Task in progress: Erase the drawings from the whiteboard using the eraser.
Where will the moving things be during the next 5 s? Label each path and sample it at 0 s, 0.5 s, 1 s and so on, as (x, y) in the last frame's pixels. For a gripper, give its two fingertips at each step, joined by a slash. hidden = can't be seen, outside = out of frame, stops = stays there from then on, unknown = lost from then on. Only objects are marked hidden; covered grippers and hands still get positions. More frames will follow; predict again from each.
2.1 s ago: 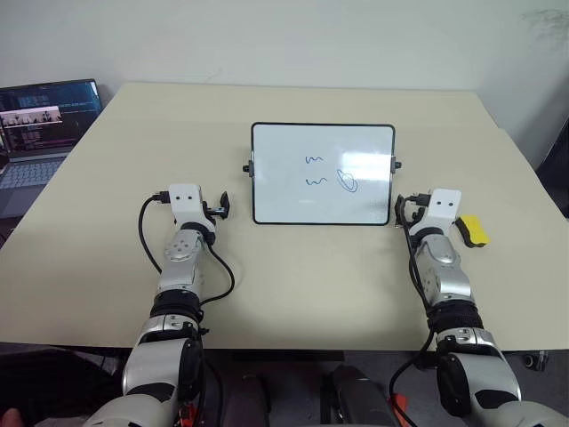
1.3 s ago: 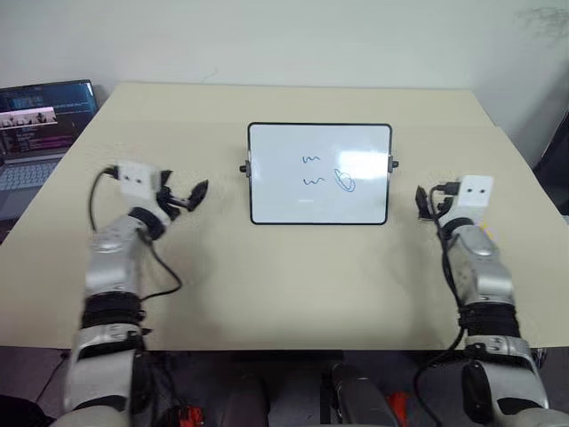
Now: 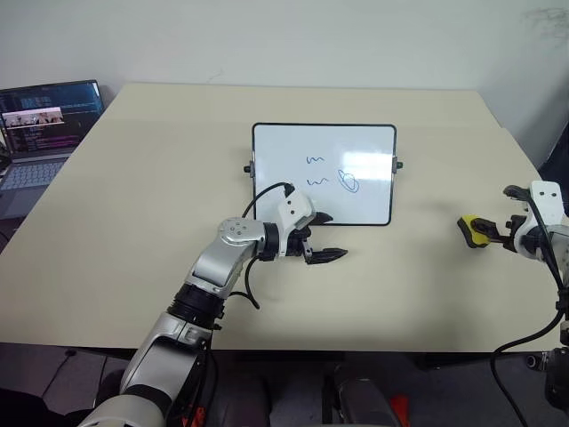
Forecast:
right gripper: (471, 222)/(507, 195) (463, 221)/(501, 191) (456, 225)/(491, 196) (452, 229)/(486, 199) (448, 228)/(481, 202) (448, 224)/(481, 200) (450, 225)/(482, 202) stops

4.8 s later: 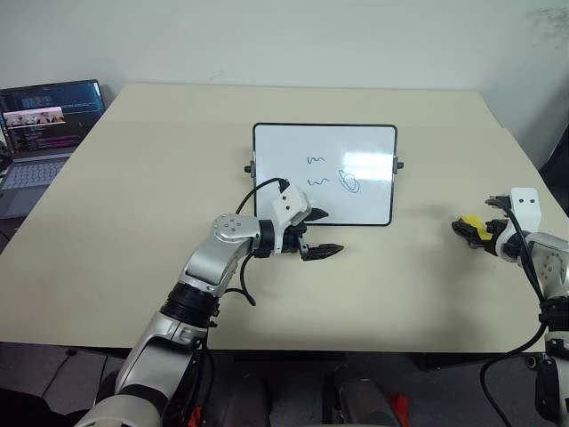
yellow and black eraser: (472, 230) (472, 230) (472, 230) (474, 228) (476, 225) (468, 204) (426, 153) (314, 141) (325, 145) (301, 174) (333, 152)
left gripper: (344, 246)/(329, 213) (343, 247)/(327, 214) (343, 244)/(327, 210) (341, 243)/(325, 209) (339, 242)/(323, 209) (316, 225)/(298, 193) (266, 207)/(244, 178) (254, 210)/(231, 182) (258, 209)/(235, 181) stops
right gripper: (452, 223)/(485, 202) (459, 230)/(487, 208) (464, 229)/(489, 215) (465, 228)/(490, 215) (466, 226)/(491, 214) (459, 207)/(485, 193) (417, 160)/(444, 142) (308, 151)/(331, 132) (317, 153)/(339, 141) (296, 182)/(317, 169) (325, 160)/(347, 147)

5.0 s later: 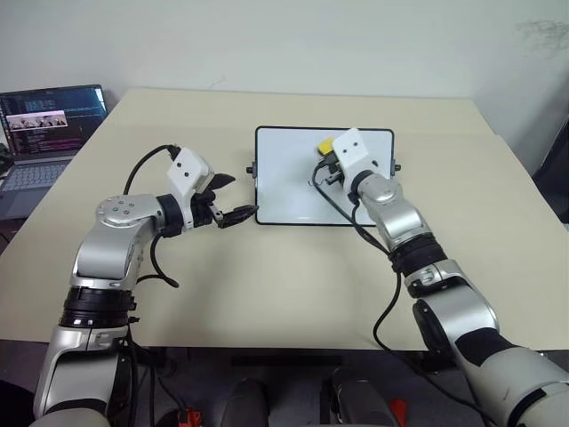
yellow and black eraser: (333, 152) (347, 153) (334, 166) (326, 175) (298, 202) (319, 186) (353, 172) (386, 172) (415, 179) (417, 180) (415, 174)
left gripper: (259, 206)/(236, 179) (259, 209)/(237, 180) (266, 218)/(246, 189) (268, 219)/(248, 191) (269, 217)/(248, 189) (268, 215)/(248, 187) (267, 213)/(248, 184) (266, 209)/(247, 179) stops
right gripper: (325, 160)/(347, 147) (340, 164)/(363, 149) (328, 177)/(349, 162) (319, 185)/(341, 172) (294, 212)/(314, 198) (312, 194)/(334, 181) (343, 181)/(367, 168) (377, 181)/(400, 167) (408, 187)/(431, 173) (410, 188)/(433, 173) (409, 182)/(432, 168)

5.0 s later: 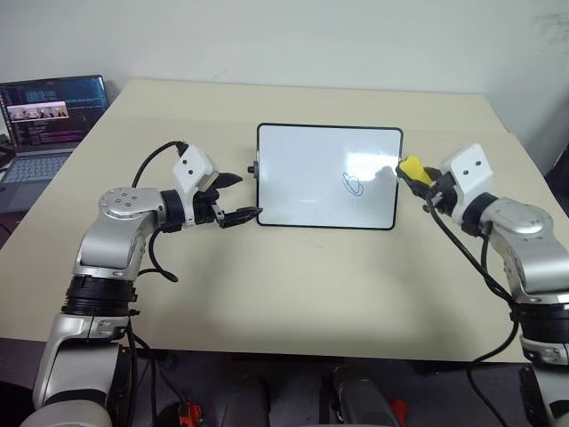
yellow and black eraser: (415, 174) (369, 166) (350, 182) (335, 200) (390, 178) (331, 222) (385, 180) (415, 168) (468, 191) (495, 219) (493, 229)
left gripper: (262, 209)/(243, 179) (275, 219)/(257, 188) (275, 220)/(256, 189) (275, 219)/(256, 188) (275, 217)/(257, 186) (275, 216)/(257, 185) (273, 216)/(255, 185) (300, 213)/(286, 180) (355, 228)/(343, 191) (385, 244)/(374, 206) (385, 246)/(374, 209)
right gripper: (409, 182)/(432, 168) (364, 178)/(386, 163) (345, 193)/(366, 178) (330, 211)/(350, 196) (381, 188)/(405, 174) (328, 233)/(348, 218) (375, 189)/(399, 175) (404, 180)/(430, 164) (458, 200)/(483, 184) (487, 225)/(511, 210) (487, 234)/(510, 220)

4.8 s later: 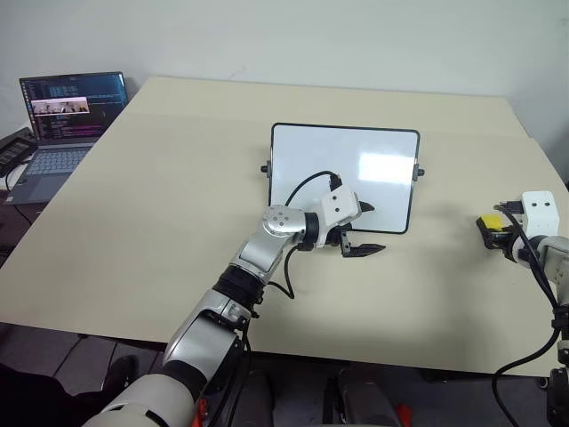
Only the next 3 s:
left gripper: (386, 246)/(374, 209) (384, 246)/(373, 209) (383, 246)/(372, 209) (384, 246)/(372, 208) (385, 245)/(373, 206) (350, 200)/(330, 169) (244, 117)/(204, 111)
right gripper: (487, 234)/(510, 220) (487, 235)/(510, 221) (487, 236)/(510, 222) (485, 234)/(510, 218) (480, 233)/(507, 212) (469, 213)/(503, 200) (457, 182)/(501, 187)

